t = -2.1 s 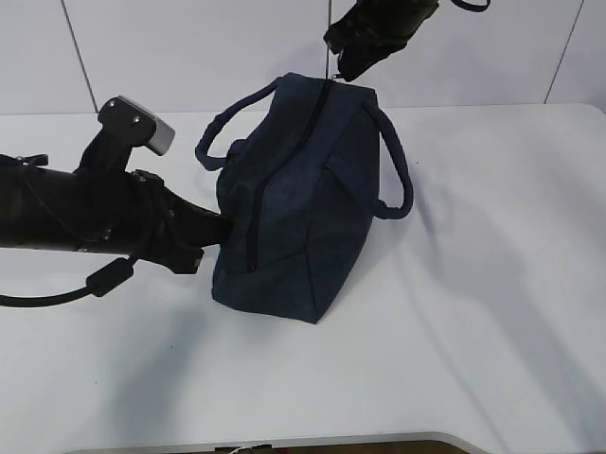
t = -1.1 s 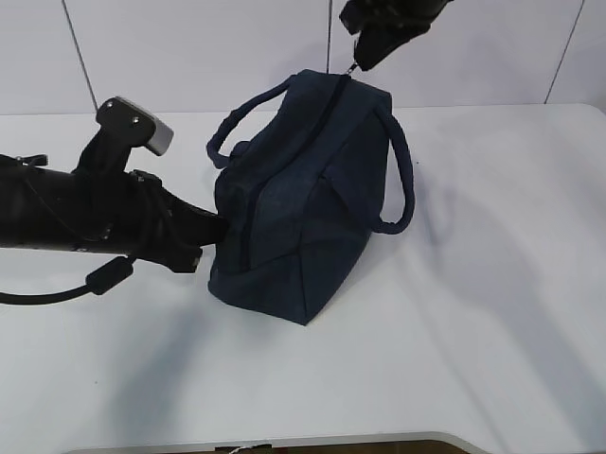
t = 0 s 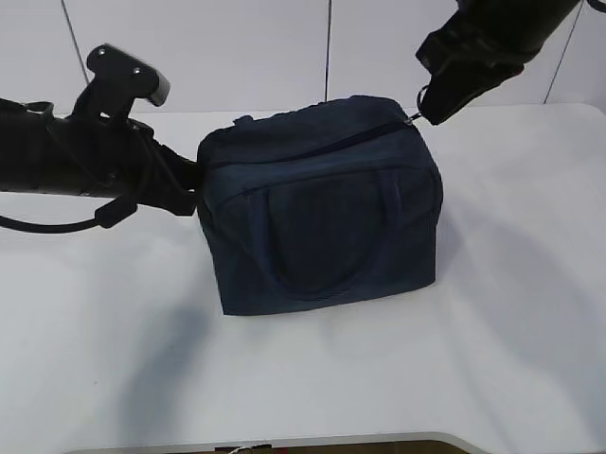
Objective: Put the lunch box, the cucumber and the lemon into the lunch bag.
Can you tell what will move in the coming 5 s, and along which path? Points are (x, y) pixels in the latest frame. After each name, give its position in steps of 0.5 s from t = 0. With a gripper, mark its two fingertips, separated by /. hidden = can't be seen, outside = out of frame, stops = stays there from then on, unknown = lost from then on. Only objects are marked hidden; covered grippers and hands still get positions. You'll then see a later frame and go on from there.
navy blue lunch bag: (320, 205) (320, 208) (321, 210) (320, 209) (319, 206) (321, 207) (321, 207) (317, 205) (309, 206) (311, 205) (297, 197)
robot's left gripper: (204, 176)/(204, 176) (203, 169)/(203, 169) (194, 168)/(198, 171) (186, 134)/(200, 148) (240, 121)/(249, 146) (251, 116)/(266, 162) (289, 148)/(295, 203) (296, 179)/(304, 216) (284, 188)/(285, 190) (282, 186)/(282, 188) (263, 176)/(264, 178)
robot's right gripper: (432, 115)/(433, 115) (436, 138)/(436, 138) (438, 138)/(438, 138) (441, 128)/(442, 129) (413, 113)/(414, 113) (406, 122)/(407, 122) (407, 122)/(407, 122) (406, 122)/(407, 122) (439, 130)/(439, 131) (454, 145)/(454, 146) (450, 167)/(450, 167)

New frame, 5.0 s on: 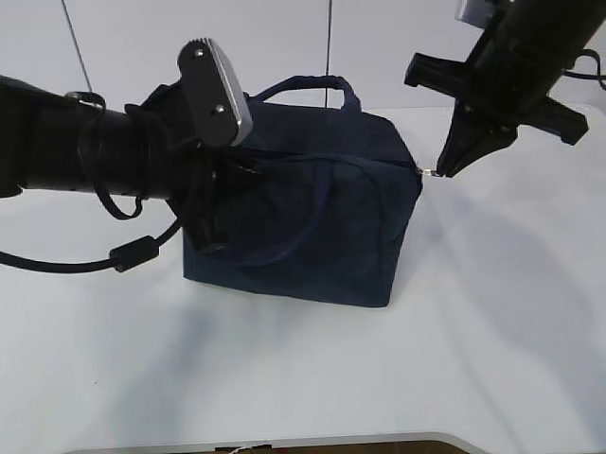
navy blue lunch bag: (295, 196) (272, 185) (265, 182) (258, 178) (253, 175) (254, 175) (253, 172) (245, 168) (240, 169) (234, 169) (231, 170)
robot's left gripper: (261, 174)/(261, 176) (233, 164)/(234, 166) (228, 162)/(229, 164) (220, 160)/(221, 162) (218, 160)/(219, 161) (220, 160)/(221, 162) (218, 154)/(219, 155) (212, 138)/(213, 139) (212, 136)/(213, 137) (212, 135)/(213, 137) (205, 132)/(206, 133)
robot's right gripper: (447, 170)/(448, 170) (411, 179)/(412, 179) (393, 201)/(394, 201) (385, 171)/(385, 171) (381, 150)/(381, 151) (397, 144)/(398, 144) (395, 171)/(396, 171) (392, 183)/(393, 183) (391, 206)/(391, 206) (389, 205)/(389, 205) (371, 168)/(398, 180)

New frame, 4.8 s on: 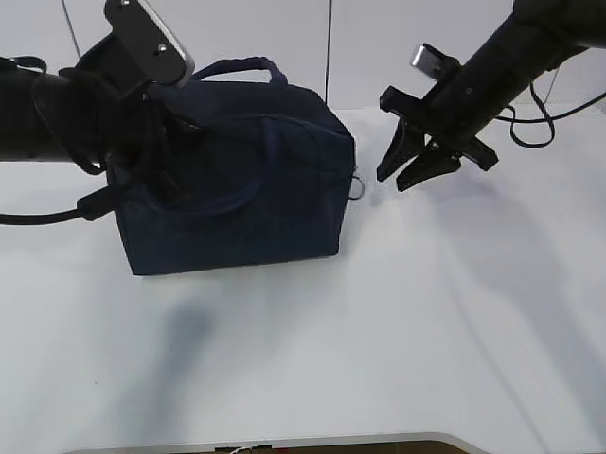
navy blue lunch bag: (231, 169) (230, 171) (245, 178) (251, 186) (254, 195) stops
robot's left gripper: (206, 132)/(207, 133) (211, 132)/(212, 133) (226, 132)/(227, 134) (223, 112)/(245, 150) (140, 25)/(174, 74) outside/(27, 3) outside outside outside outside outside
robot's right gripper: (380, 178)/(397, 187) (385, 143)/(411, 148) (429, 75)/(455, 68) (440, 56)/(467, 48) (446, 41)/(474, 32) outside outside outside outside stops

